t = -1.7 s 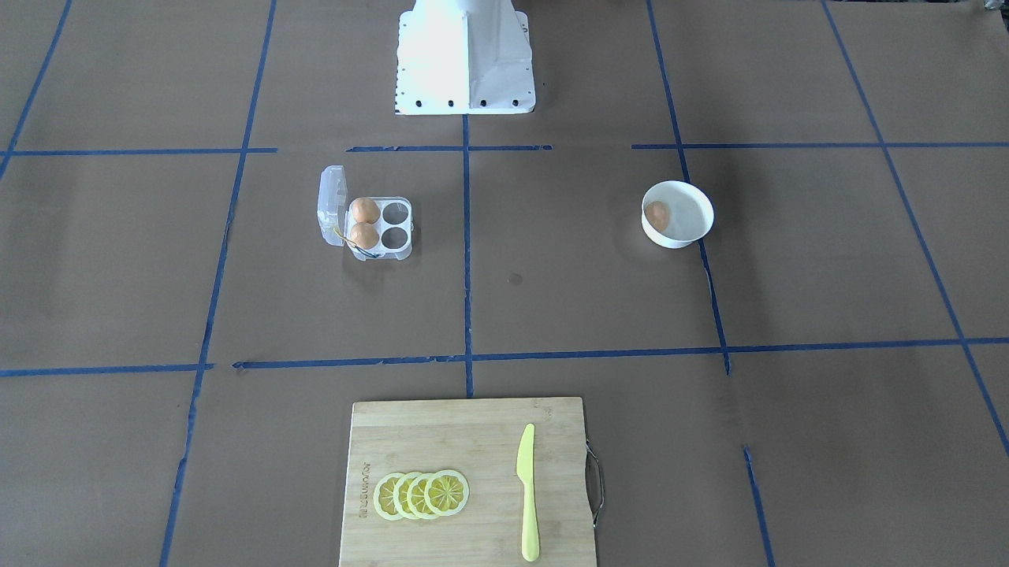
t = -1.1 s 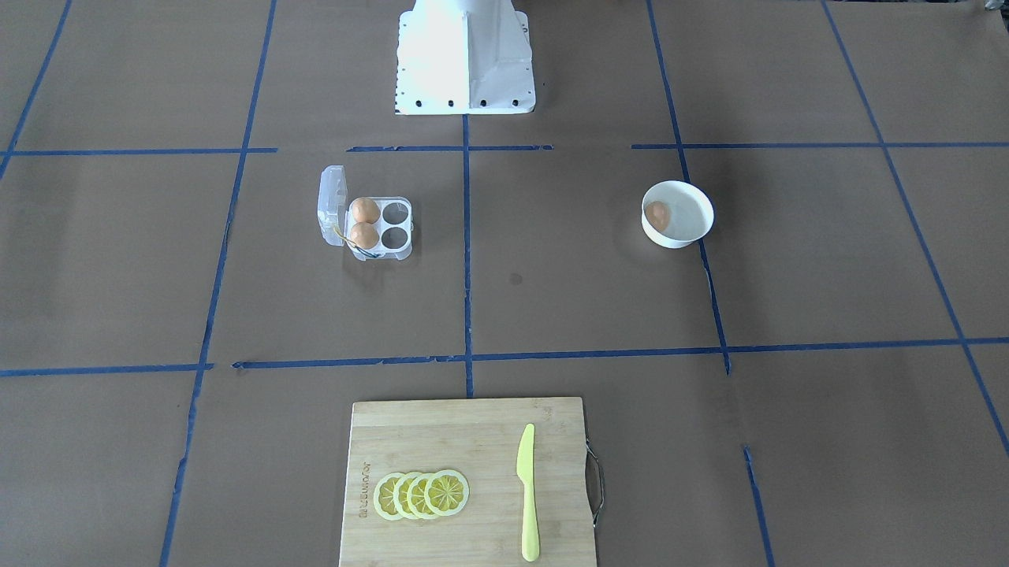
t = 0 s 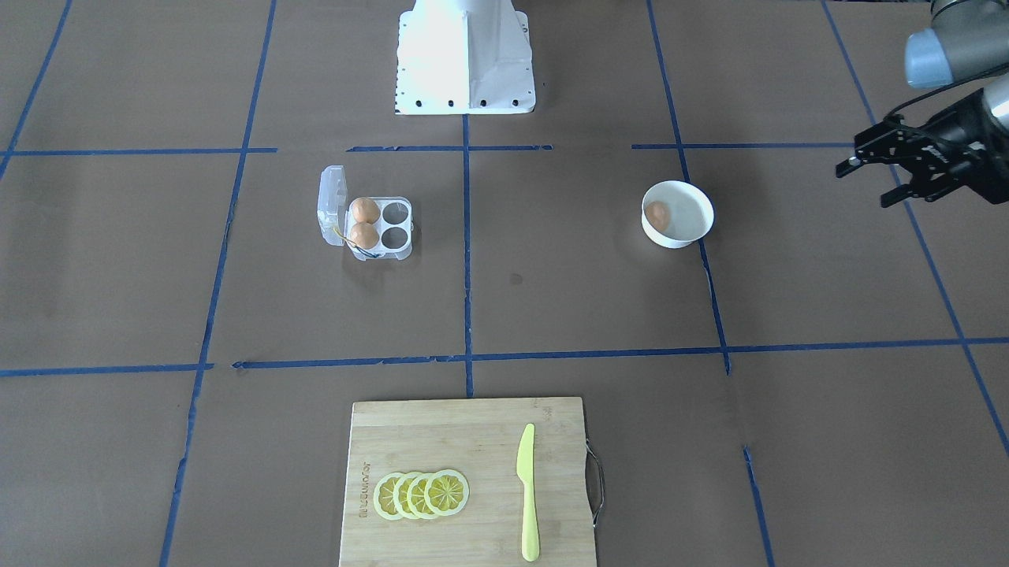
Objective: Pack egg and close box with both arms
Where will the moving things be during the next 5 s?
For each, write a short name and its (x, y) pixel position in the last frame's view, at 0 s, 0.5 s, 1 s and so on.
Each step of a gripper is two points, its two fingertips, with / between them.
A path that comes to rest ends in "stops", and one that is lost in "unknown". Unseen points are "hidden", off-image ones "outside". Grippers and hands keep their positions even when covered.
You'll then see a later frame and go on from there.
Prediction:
robot's left gripper: (886, 204)/(844, 176) (772, 182)/(736, 154) (722, 181)/(685, 160) (691, 194)/(656, 179) (679, 198)/(648, 187) (679, 206)/(650, 196) (676, 213)/(648, 205) (673, 215)/(646, 207) (666, 215)/(646, 209) (667, 213)/(649, 207) (677, 207)/(658, 200)

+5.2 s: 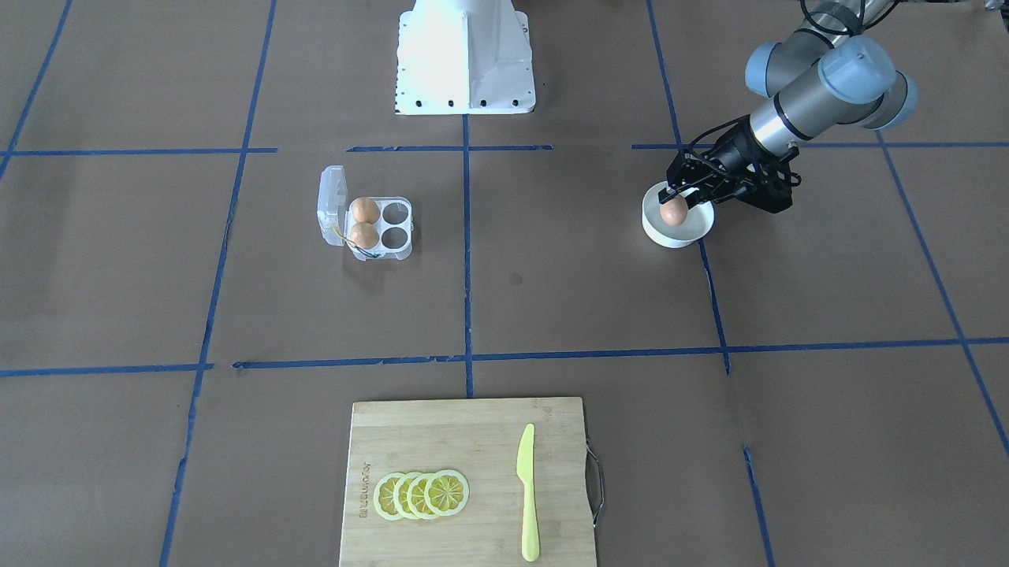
brown egg: (673, 211) (604, 211) (535, 211) (476, 200) (421, 187) (403, 189) (393, 195) (387, 199) (390, 202) stops
robot's left gripper: (678, 207)/(659, 199) (650, 208)/(631, 199) (542, 210)/(520, 201) (451, 190)/(428, 177) (420, 189)/(398, 173) (408, 199)/(386, 183) (406, 205)/(384, 191) (401, 207)/(378, 193) (402, 210)/(380, 196) (404, 212)/(380, 198) (415, 212)/(370, 184)

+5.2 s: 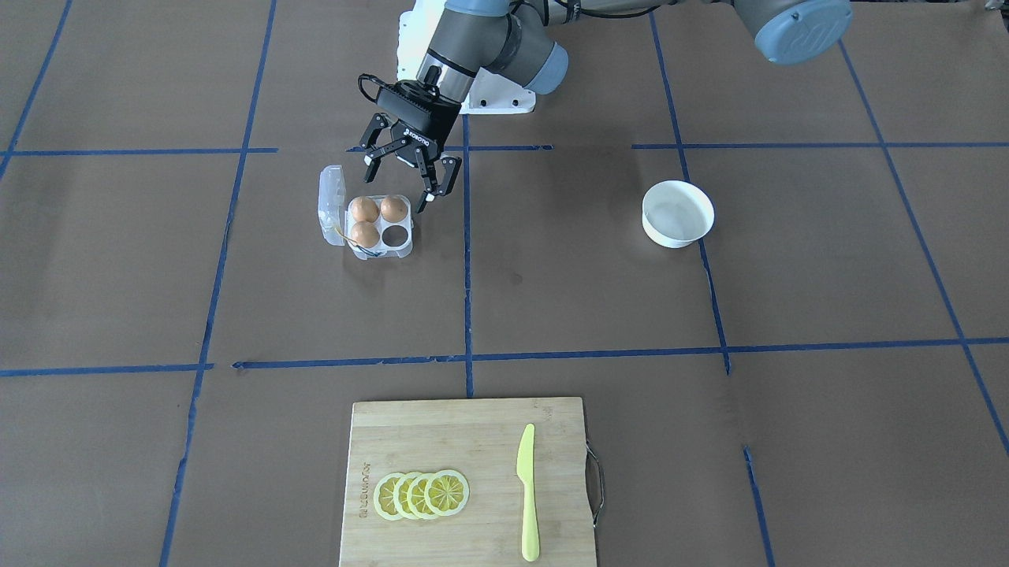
robot's left gripper: (414, 211)/(369, 183) (429, 222)/(380, 193) (497, 269)/(445, 240) (609, 305)/(556, 281) (733, 306)/(680, 284) (848, 313)/(785, 289) (887, 307)/(821, 283) (913, 303)/(846, 280) (996, 277)/(923, 257) outside outside
robot's right gripper: outside outside outside (45, 261)/outside (166, 256)/(114, 265) (245, 220)/(196, 230) (329, 205)/(281, 215) (391, 190)/(340, 196) (334, 201)/(280, 203) (182, 220)/(123, 226) outside

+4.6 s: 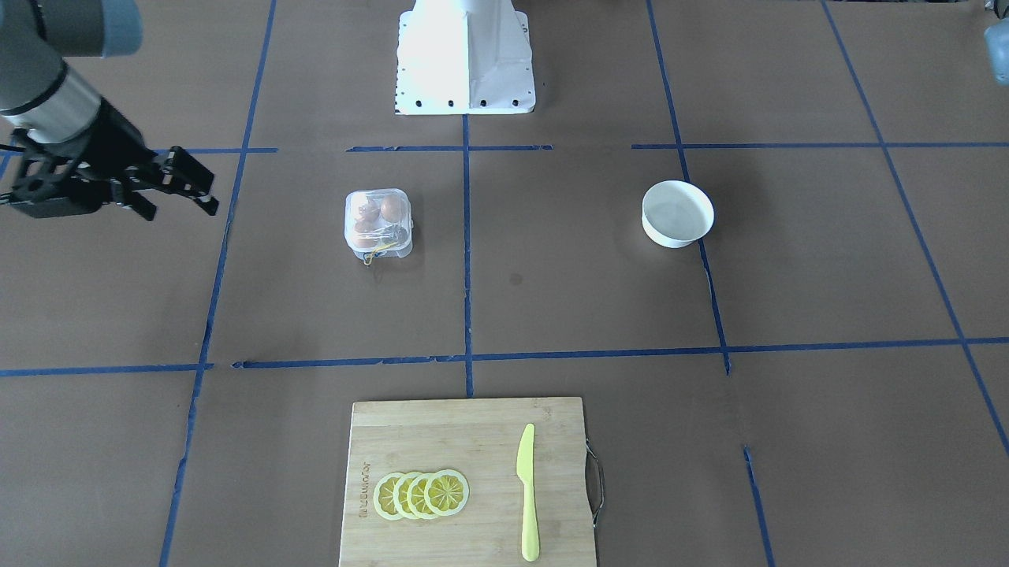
robot's right gripper: (146, 222)/(85, 228) outside outside outside outside outside outside outside outside outside outside

